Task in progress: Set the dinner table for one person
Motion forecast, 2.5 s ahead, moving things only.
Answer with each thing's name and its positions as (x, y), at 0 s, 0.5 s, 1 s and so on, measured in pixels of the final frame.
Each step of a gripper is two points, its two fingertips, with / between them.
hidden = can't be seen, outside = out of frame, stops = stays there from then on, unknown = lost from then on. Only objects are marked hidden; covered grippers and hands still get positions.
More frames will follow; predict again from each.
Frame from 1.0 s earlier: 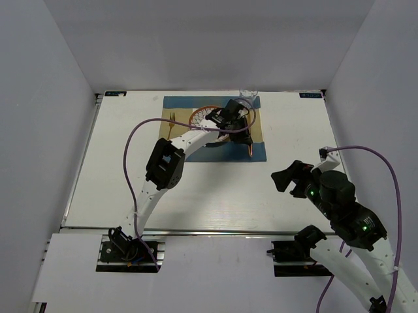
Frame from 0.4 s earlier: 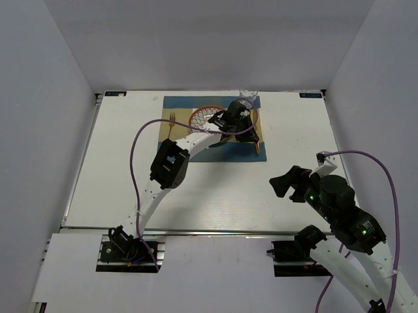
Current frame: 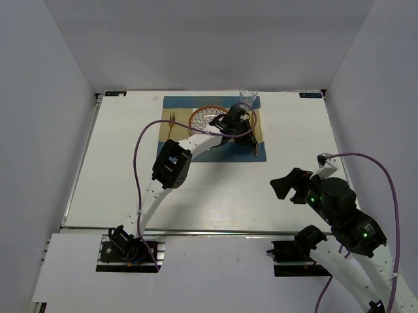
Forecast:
robot's left gripper: (254, 143)/(257, 142) (254, 143)/(257, 142) (253, 143)/(259, 140) (245, 141)/(262, 136) (183, 137)/(206, 132) (119, 175)/(143, 166)
robot's right gripper: (271, 181)/(290, 182) (271, 182)/(289, 184) (270, 184)/(287, 185) (270, 184)/(288, 184) (274, 176)/(295, 176) (289, 170)/(313, 171)

